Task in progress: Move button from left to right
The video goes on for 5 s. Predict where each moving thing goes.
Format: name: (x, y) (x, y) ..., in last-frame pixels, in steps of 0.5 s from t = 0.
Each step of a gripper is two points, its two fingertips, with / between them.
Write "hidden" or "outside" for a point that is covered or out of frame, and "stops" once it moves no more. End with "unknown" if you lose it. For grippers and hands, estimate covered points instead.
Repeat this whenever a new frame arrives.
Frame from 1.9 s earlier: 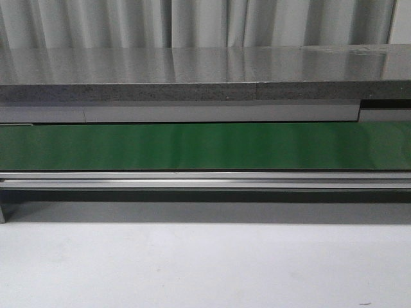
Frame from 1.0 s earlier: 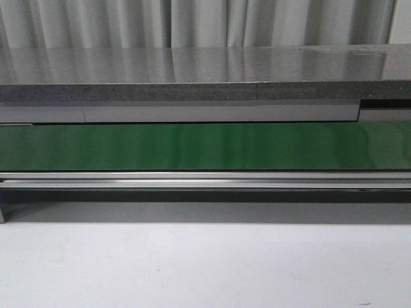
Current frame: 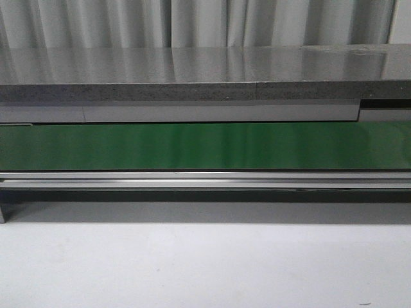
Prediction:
yellow push button: hidden hidden hidden hidden hidden hidden hidden (1, 123) (9, 134) (33, 135) (58, 137)
robot's left gripper: outside outside outside outside outside outside outside outside outside/(7, 150) outside outside

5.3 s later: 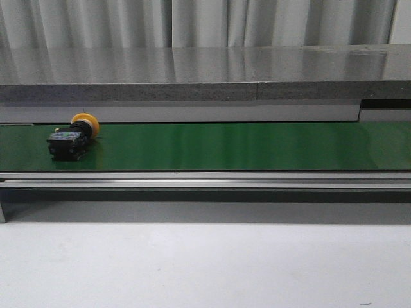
yellow push button: (73, 137) (100, 137) (127, 137) (153, 137) (180, 137) (208, 137) (235, 137) (265, 137) (293, 136) (322, 136) (340, 127)
robot's right gripper: outside outside outside outside outside outside outside outside (346, 87)/(404, 93) (300, 126)/(349, 127) (314, 147)/(343, 145)

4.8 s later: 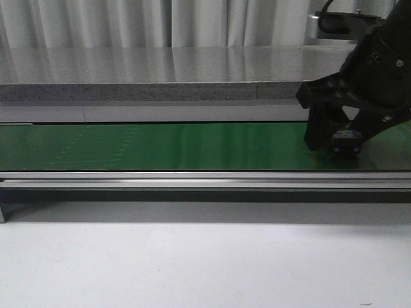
yellow push button: (340, 135) (340, 114) hidden hidden hidden hidden hidden hidden hidden hidden hidden
robot's right gripper: (310, 148)/(347, 145) (318, 126)/(348, 123) outside outside outside outside outside outside outside outside outside

